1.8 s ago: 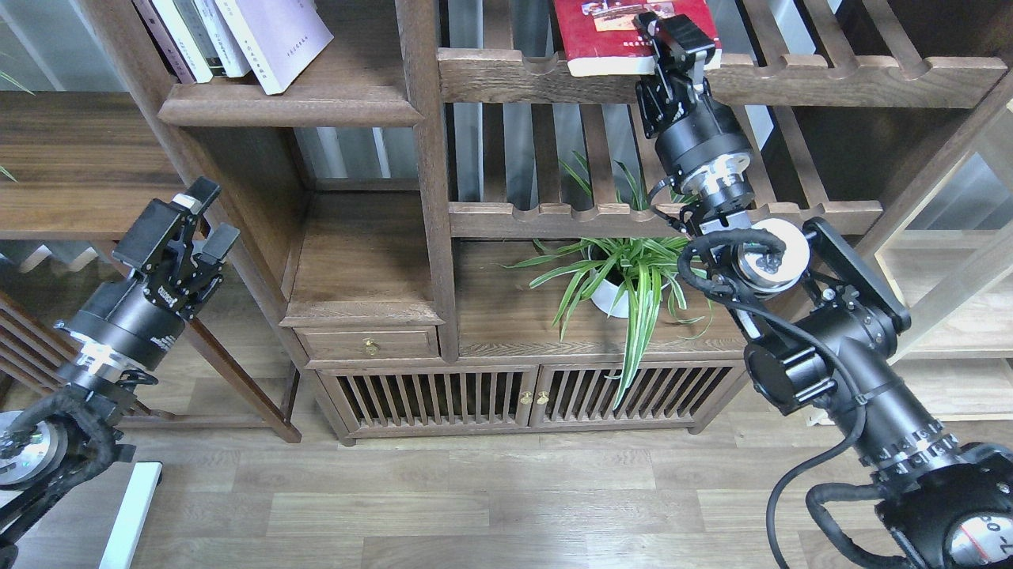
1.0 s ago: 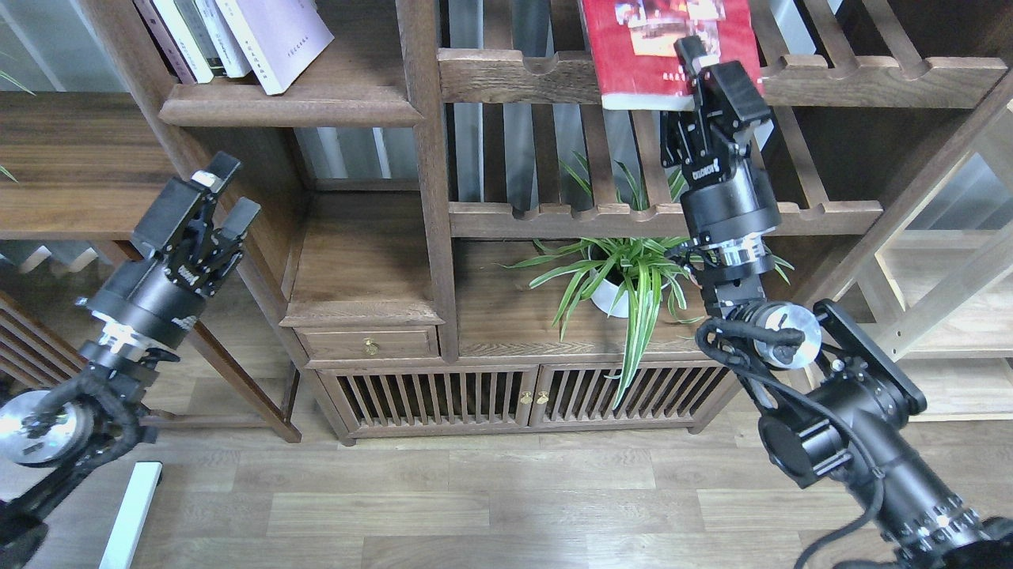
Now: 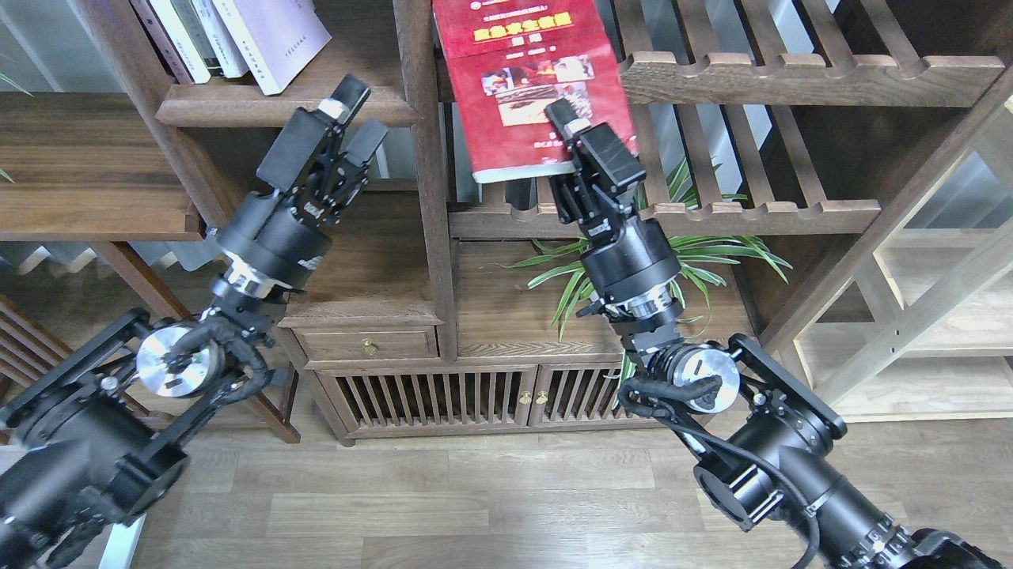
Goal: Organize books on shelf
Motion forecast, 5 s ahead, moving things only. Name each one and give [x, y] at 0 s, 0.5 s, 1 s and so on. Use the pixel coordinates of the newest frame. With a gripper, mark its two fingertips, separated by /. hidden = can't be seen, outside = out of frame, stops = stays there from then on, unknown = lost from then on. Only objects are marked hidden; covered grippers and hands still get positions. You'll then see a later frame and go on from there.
red book: [533, 79] [572, 103] [588, 107] [600, 106] [571, 139] [561, 139] [555, 147] [549, 158] [546, 160] [543, 154] [541, 147]
robot's left gripper: [351, 77]/[431, 135] [381, 58]/[462, 120] [415, 44]/[491, 100] [435, 95]/[497, 147] [451, 73]/[515, 129] [470, 95]/[530, 153] [472, 97]/[531, 155] [514, 144]/[556, 191] [526, 156]/[538, 169] [528, 158]/[528, 158] [531, 160]/[531, 160]
robot's right gripper: [540, 112]/[538, 113] [577, 140]/[577, 140] [607, 145]/[607, 145] [607, 145]/[607, 145] [581, 182]/[581, 182] [574, 182]/[574, 182] [535, 192]/[535, 192] [543, 193]/[543, 193] [546, 193]/[546, 193] [547, 190]/[546, 191] [642, 140]/[609, 156]

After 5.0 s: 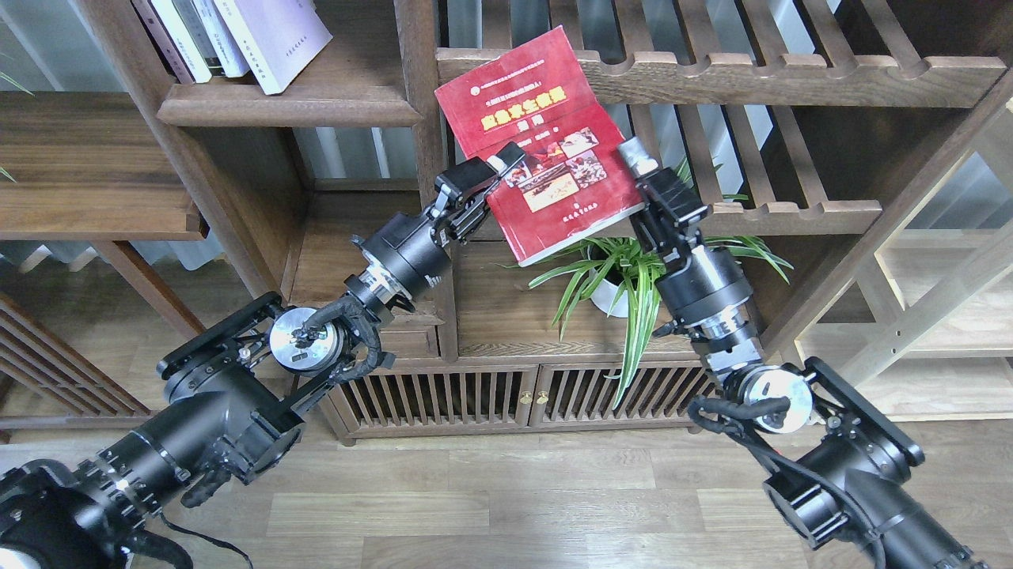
red book: [541, 147] [554, 150] [570, 142] [486, 119] [299, 81] [171, 68] [142, 29] [185, 13] [194, 10] [214, 4] [236, 0]
robot's left gripper: [531, 160]/[531, 160] [543, 161]/[543, 161] [585, 160]/[585, 160] [505, 126]/[505, 126] [284, 83]/[284, 83] [150, 56]/[150, 56] [114, 2]/[114, 2] outside outside outside outside
robot's right gripper: [644, 139]/[610, 155] [692, 143]/[652, 159] [741, 149]/[698, 161] [795, 120]/[742, 130] [782, 93]/[728, 106] [769, 106]/[716, 120] [765, 108]/[712, 123] [766, 104]/[712, 119] [764, 105]/[711, 120] stops

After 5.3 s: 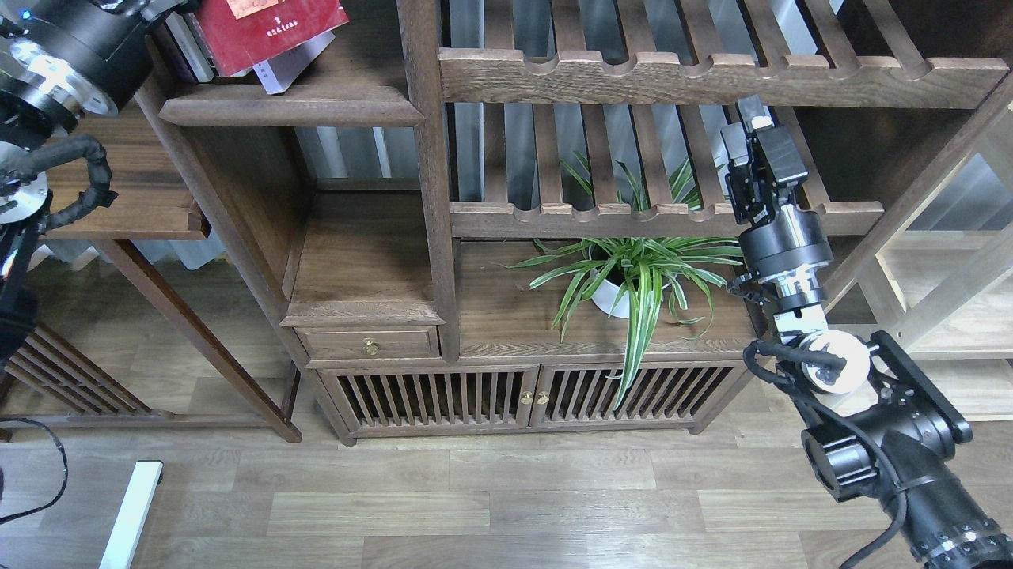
red book: [248, 0] [262, 0] [281, 0] [299, 0] [307, 0] [311, 0] [315, 0] [299, 0] [301, 2] [319, 5] [326, 5]
robot's right gripper: [762, 112]/[707, 127] [758, 122]/[703, 137] [751, 128]/[695, 142] [745, 130]/[690, 144] [727, 136]/[673, 150] [723, 138]/[670, 152] [723, 155]/[670, 168] [721, 175]/[669, 188] [720, 182]/[669, 195] [720, 189]/[669, 202] [708, 190]/[657, 205]

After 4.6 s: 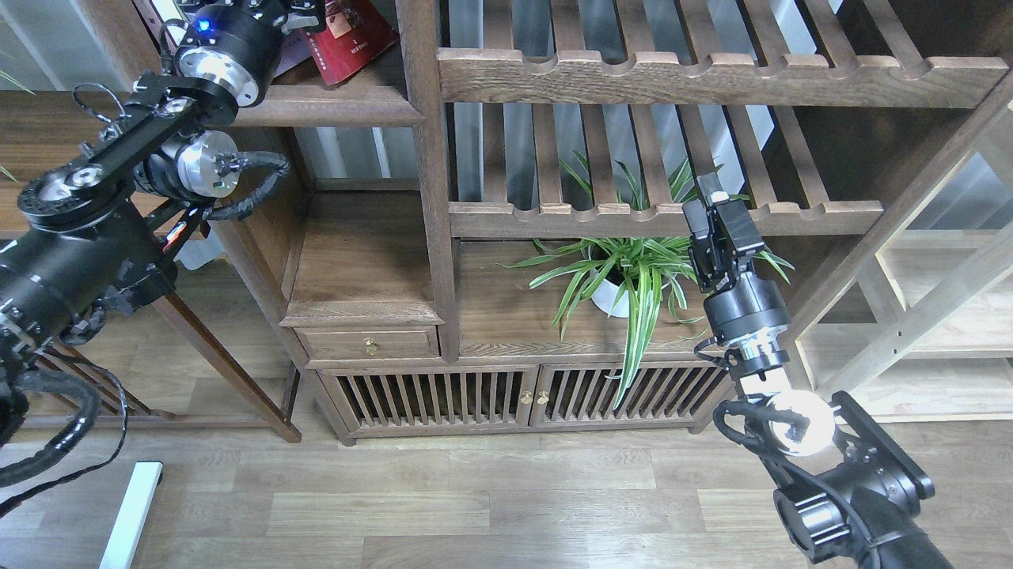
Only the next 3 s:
robot's left gripper: outside outside outside outside outside outside [499, 37]/[558, 102]
robot's right gripper: [720, 189]/[669, 202] [706, 190]/[655, 205] [706, 190]/[655, 205] [699, 195]/[646, 214] [647, 175]/[593, 203] [617, 129]/[561, 161] [620, 108]/[562, 142]

